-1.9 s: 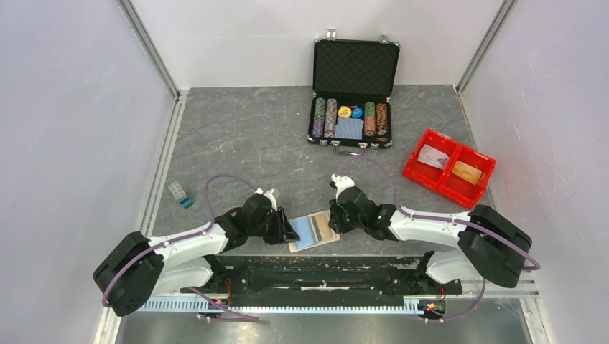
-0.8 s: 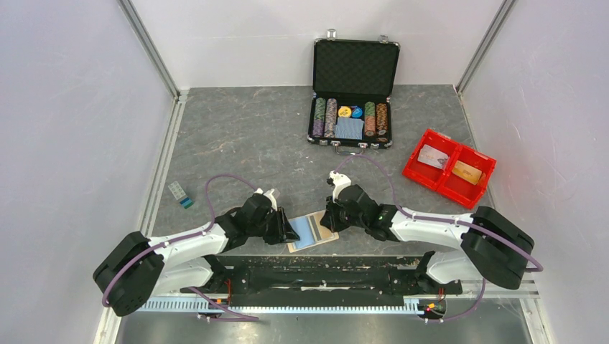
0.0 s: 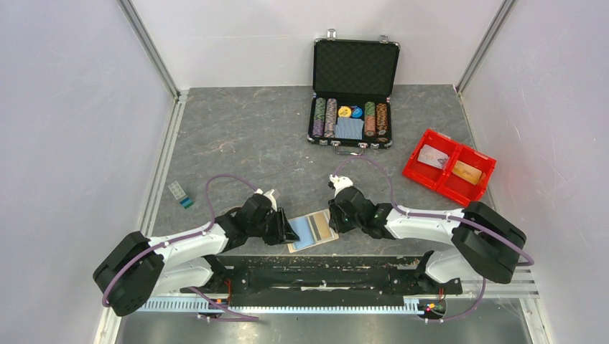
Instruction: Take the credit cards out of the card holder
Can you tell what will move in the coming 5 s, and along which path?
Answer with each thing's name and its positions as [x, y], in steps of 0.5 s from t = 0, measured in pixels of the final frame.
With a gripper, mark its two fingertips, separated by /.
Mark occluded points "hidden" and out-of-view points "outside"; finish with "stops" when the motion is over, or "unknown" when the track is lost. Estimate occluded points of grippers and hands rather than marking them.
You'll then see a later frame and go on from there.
orange credit card: [320, 226] [319, 226] [319, 226] [318, 226] [318, 226] [316, 226] [314, 226] [309, 228] [303, 230] stops
robot's left gripper: [293, 240]/[298, 238] [293, 240]/[298, 239] [293, 240]/[298, 239] [293, 240]/[298, 239] [293, 240]/[298, 239] [294, 240]/[298, 239] [292, 240]/[297, 239] [287, 236]/[294, 235] [287, 229]/[291, 228] [297, 234]/[298, 234] [295, 237]/[296, 237]
robot's right gripper: [330, 224]/[333, 222] [329, 221]/[332, 220] [325, 223]/[330, 221] [323, 225]/[324, 224] [323, 223]/[323, 223] [312, 223]/[312, 222] [306, 231]/[311, 228] [299, 235]/[308, 229] [303, 230]/[309, 226] [308, 226]/[313, 224] [310, 231]/[314, 229]

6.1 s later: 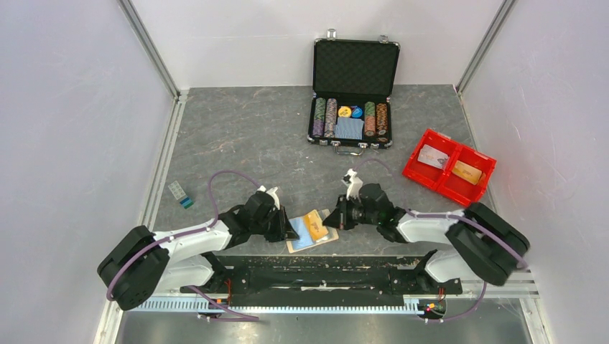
orange credit card: [315, 225] [327, 228] [324, 232] [321, 238] [322, 225] [322, 210] [330, 193] [377, 164] [431, 162] [465, 170] [466, 170]
robot's left gripper: [296, 237]/[298, 237] [299, 221]/[310, 221] [310, 215]/[320, 220] [320, 226]/[320, 226] [318, 211]/[318, 211] [315, 202]/[315, 202] [303, 201]/[315, 201] [284, 193]/[303, 199] [271, 199]/[292, 208] stops
robot's right gripper: [323, 223]/[323, 223] [334, 226]/[334, 226] [330, 229]/[330, 229] [328, 227]/[329, 225] [333, 208]/[339, 203] [332, 214]/[333, 213] [337, 203]/[337, 203] [381, 164]/[381, 164] [446, 164]/[446, 164] [467, 169]/[467, 169] [467, 163]/[467, 163]

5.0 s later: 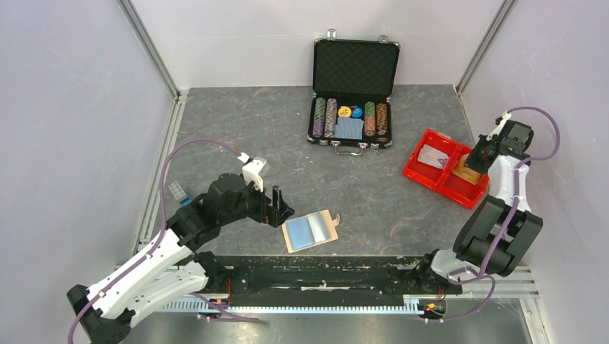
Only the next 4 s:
robot's left gripper: [272, 201]/[293, 210] [273, 202]/[294, 211] [273, 203]/[295, 211] [274, 203]/[295, 212] [274, 203]/[296, 213] [270, 200]/[293, 209] [260, 195]/[283, 203] [251, 193]/[273, 202] [245, 192]/[267, 200]
robot's right gripper: [467, 164]/[467, 164] [463, 165]/[463, 165] [464, 162]/[467, 163] [472, 162]/[474, 163] [473, 158]/[476, 159] [444, 152]/[450, 154] [388, 169]/[415, 166] [384, 180]/[408, 175] [381, 182]/[404, 177]

